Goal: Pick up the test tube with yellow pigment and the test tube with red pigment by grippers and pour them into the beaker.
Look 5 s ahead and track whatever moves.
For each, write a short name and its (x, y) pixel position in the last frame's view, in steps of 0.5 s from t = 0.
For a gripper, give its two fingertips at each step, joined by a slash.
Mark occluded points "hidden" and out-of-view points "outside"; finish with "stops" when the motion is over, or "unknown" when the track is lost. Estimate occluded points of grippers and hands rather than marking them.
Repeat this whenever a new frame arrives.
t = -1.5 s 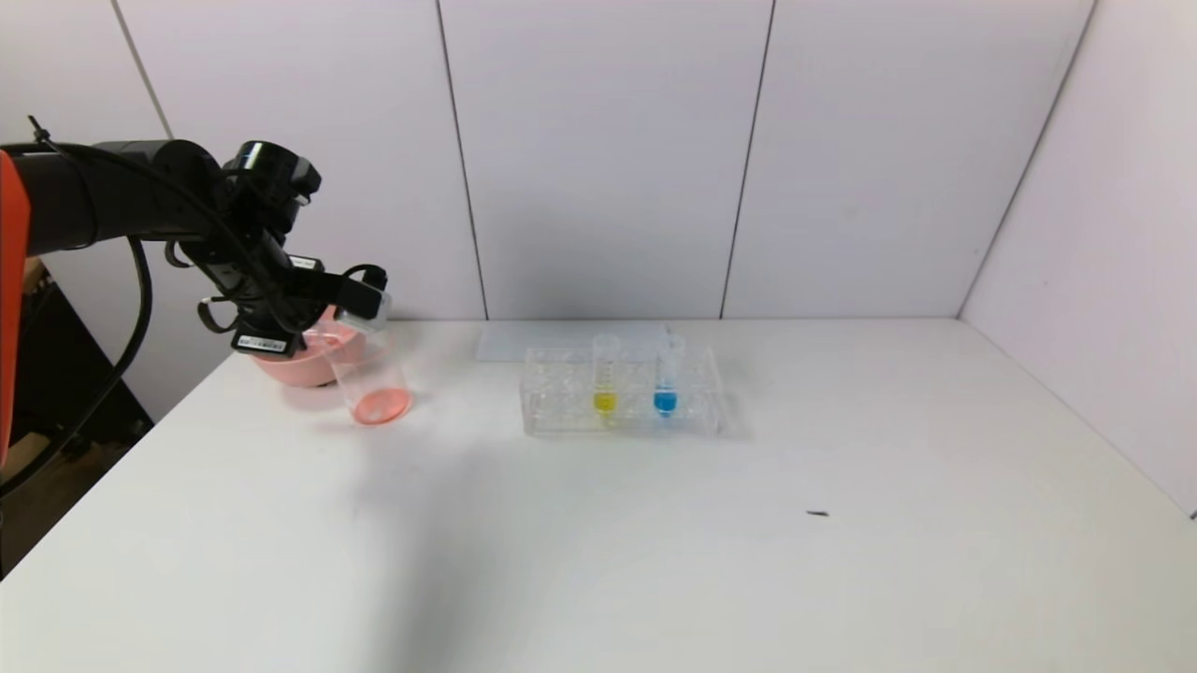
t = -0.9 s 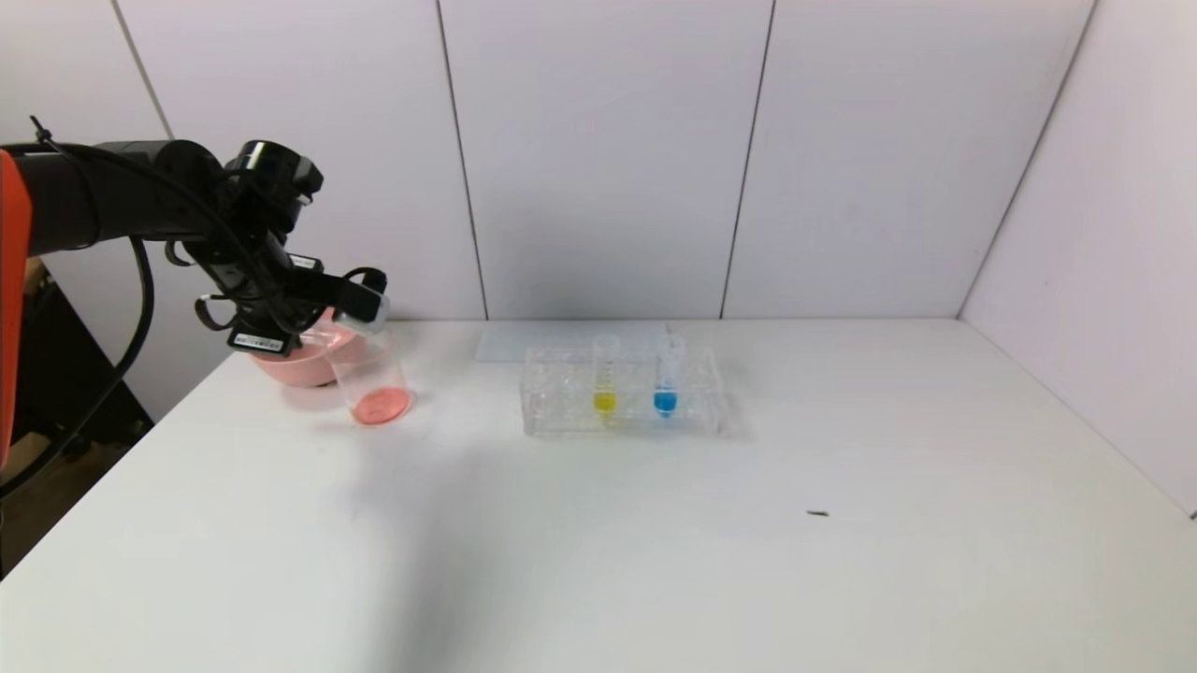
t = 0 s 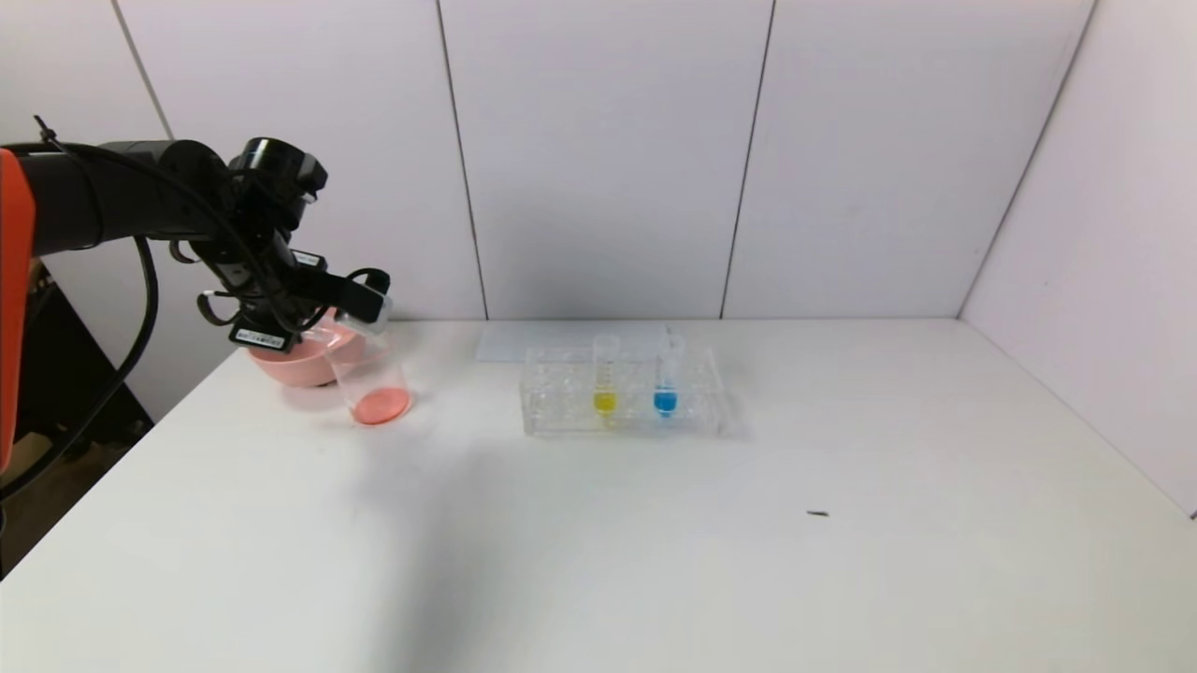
test tube with red pigment: (316, 336) (317, 336) (318, 336) (319, 336) (320, 336) (313, 334) (306, 327) (298, 315) (288, 296) (291, 269) (309, 231)
robot's left gripper: (306, 319)/(299, 335) (307, 319)/(301, 335) (307, 319)/(300, 335) (307, 317)/(301, 334) (310, 319)/(304, 335) (311, 327)/(308, 344) (307, 318)/(307, 335) (311, 301)/(315, 317) (298, 280)/(305, 294) (296, 253)/(305, 264) (305, 213)/(319, 219)

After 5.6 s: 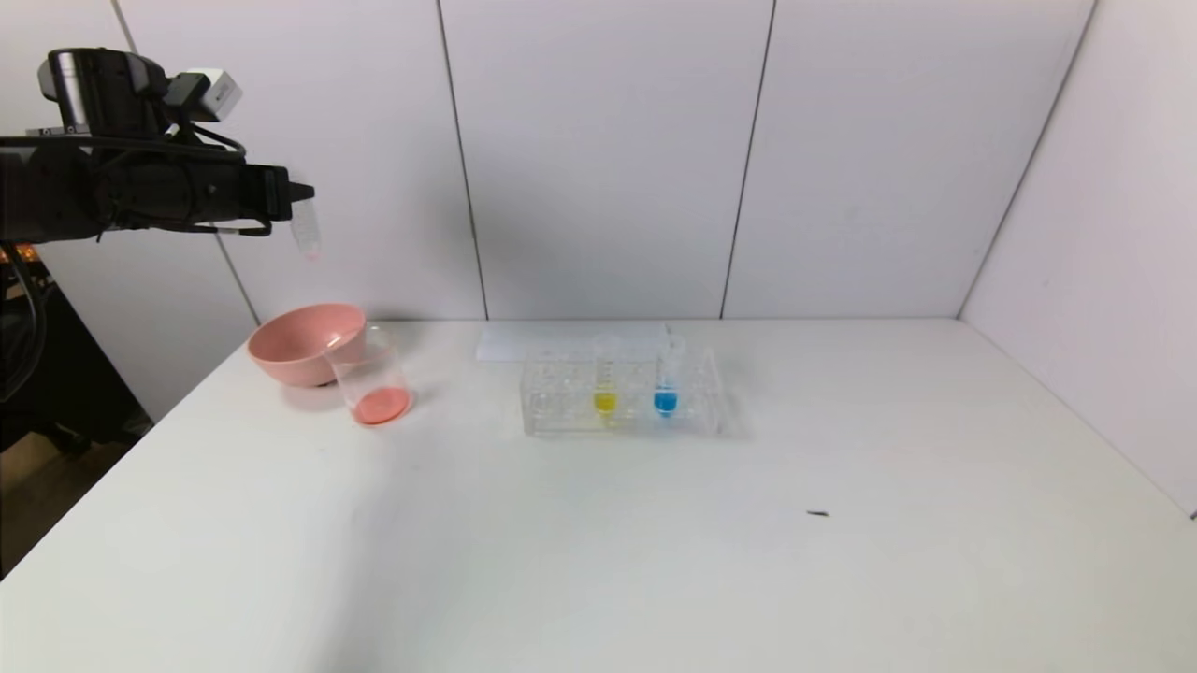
test tube with red pigment: (305, 213) (319, 250) (299, 259) (289, 277) (292, 287) (296, 297) (304, 311) (313, 327) (322, 342) stops
robot's left gripper: (291, 189)/(307, 190) (306, 230)/(321, 230) (283, 243)/(298, 243) (275, 256)/(291, 256) (279, 268)/(294, 268) (281, 273)/(296, 272) (289, 291)/(303, 290) (282, 294)/(311, 293) (263, 293)/(327, 289) (250, 267)/(319, 264) (230, 237)/(309, 236)

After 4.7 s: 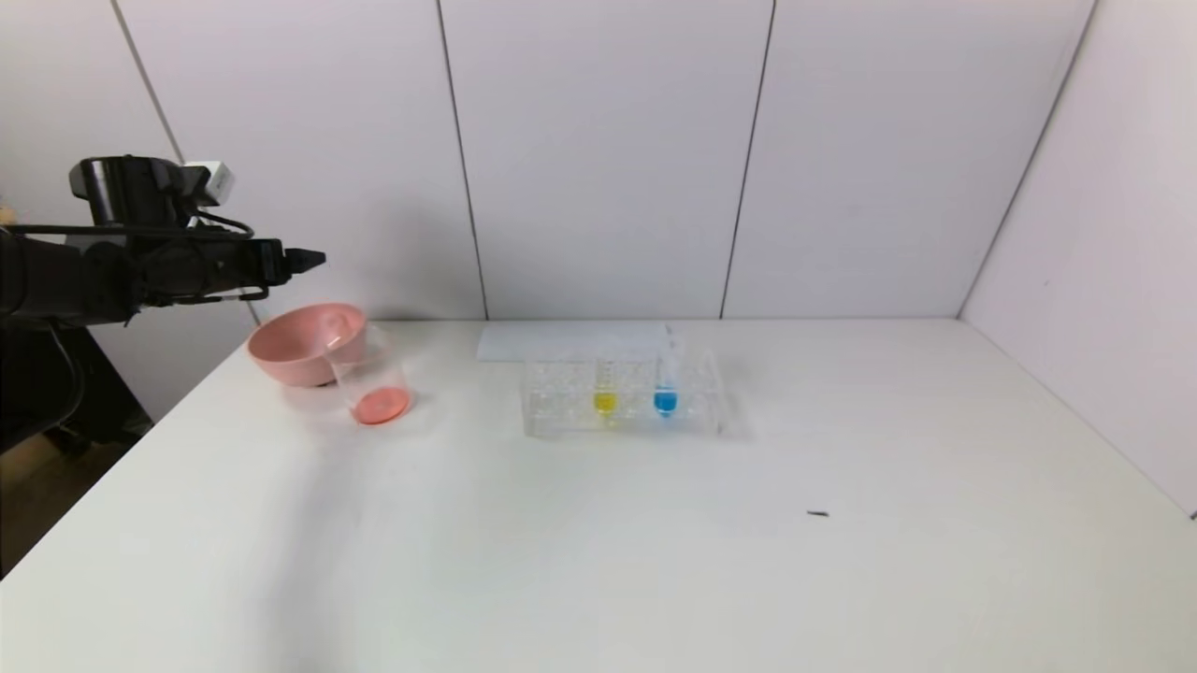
robot's left gripper: (245, 258)/(317, 256) (223, 230)/(304, 231) (224, 223)/(315, 232) (250, 239)/(342, 261) (299, 270)/(388, 304) (345, 305)/(428, 348) (344, 309)/(431, 350) (384, 317)/(471, 358) (442, 337)/(530, 372) (488, 360)/(575, 382) (519, 366)/(605, 387)

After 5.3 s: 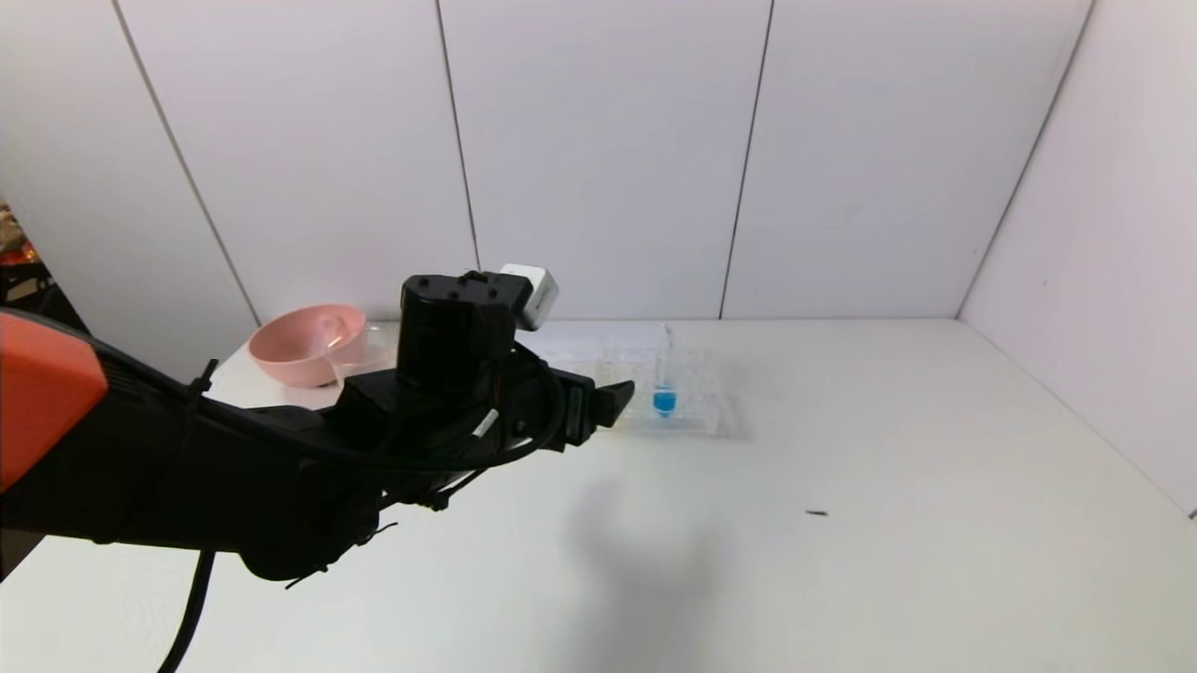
robot's left gripper: (539, 366)/(623, 386) (560, 360)/(640, 378) (561, 352)/(637, 366) (568, 353)/(640, 366) (566, 353)/(637, 365) (568, 357)/(639, 369) (566, 343)/(639, 356) (566, 348)/(639, 361) (573, 353)/(632, 364) (595, 357)/(611, 360) (594, 355)/(610, 358)

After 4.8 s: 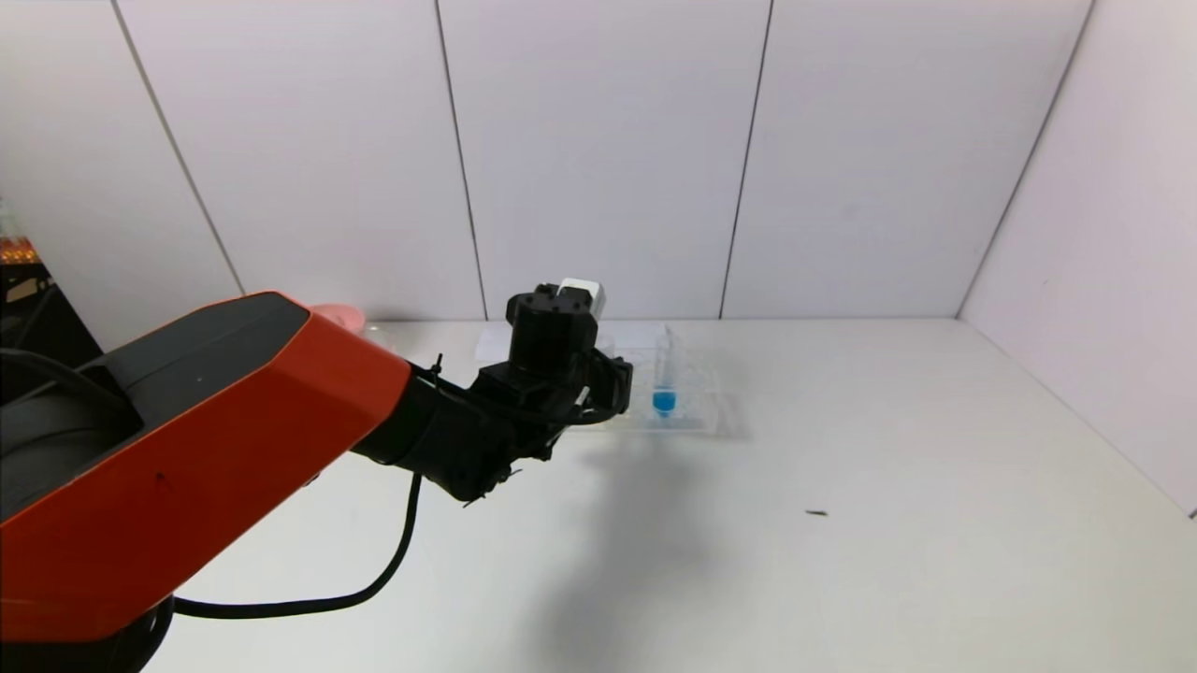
test tube with yellow pigment: (604, 378) (602, 369) (595, 341) (586, 311) (561, 282) (484, 253) (386, 233) (316, 231) (280, 239) (261, 253) (242, 266)
robot's left gripper: (594, 356)/(610, 360) (593, 348)/(610, 351) (593, 328)/(610, 332) (589, 287)/(607, 292) (567, 254)/(588, 258) (479, 230)/(500, 234) (365, 206)/(386, 208) (296, 207)/(317, 208) (261, 215)/(282, 215) (234, 230)/(255, 230) (218, 242)/(238, 241)

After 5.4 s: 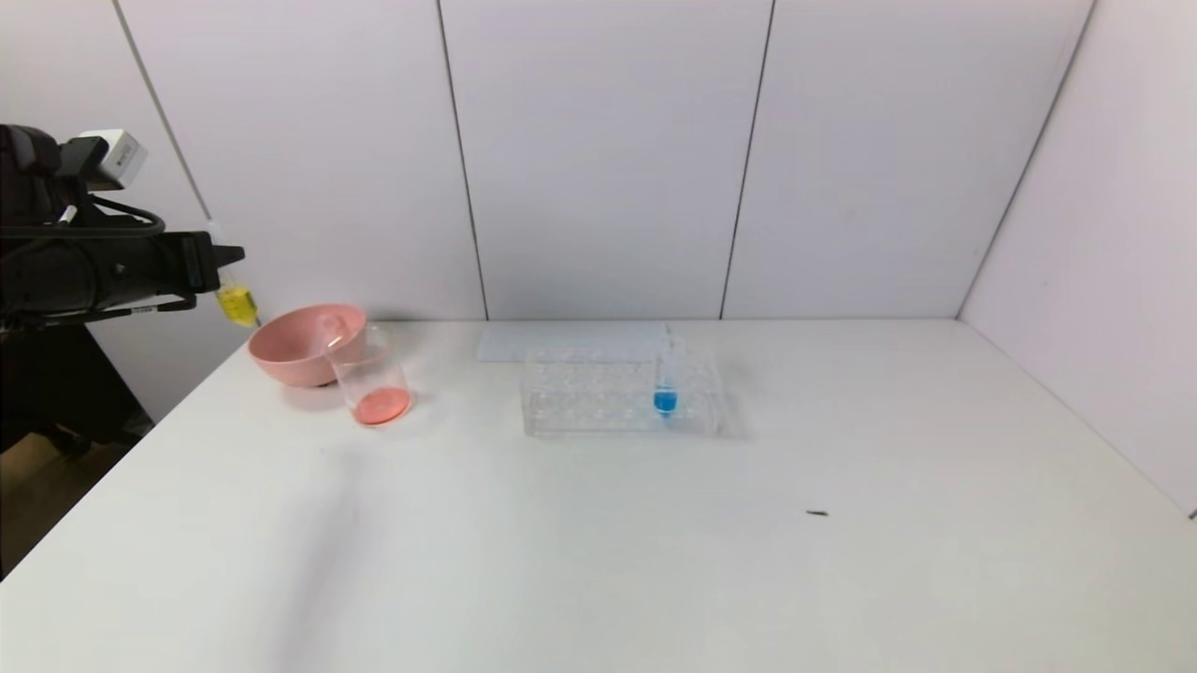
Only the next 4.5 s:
test tube with yellow pigment: (226, 277) (234, 290) (241, 302) (240, 307) (247, 313) (256, 321) (265, 322) stops
robot's left gripper: (214, 256)/(233, 255) (224, 269)/(243, 270) (234, 280)/(252, 282) (233, 283)/(251, 287) (242, 294)/(259, 298) (260, 303)/(275, 309) (269, 301)/(283, 310) (279, 303)/(291, 313) (287, 299)/(299, 310) (284, 311)/(292, 324)

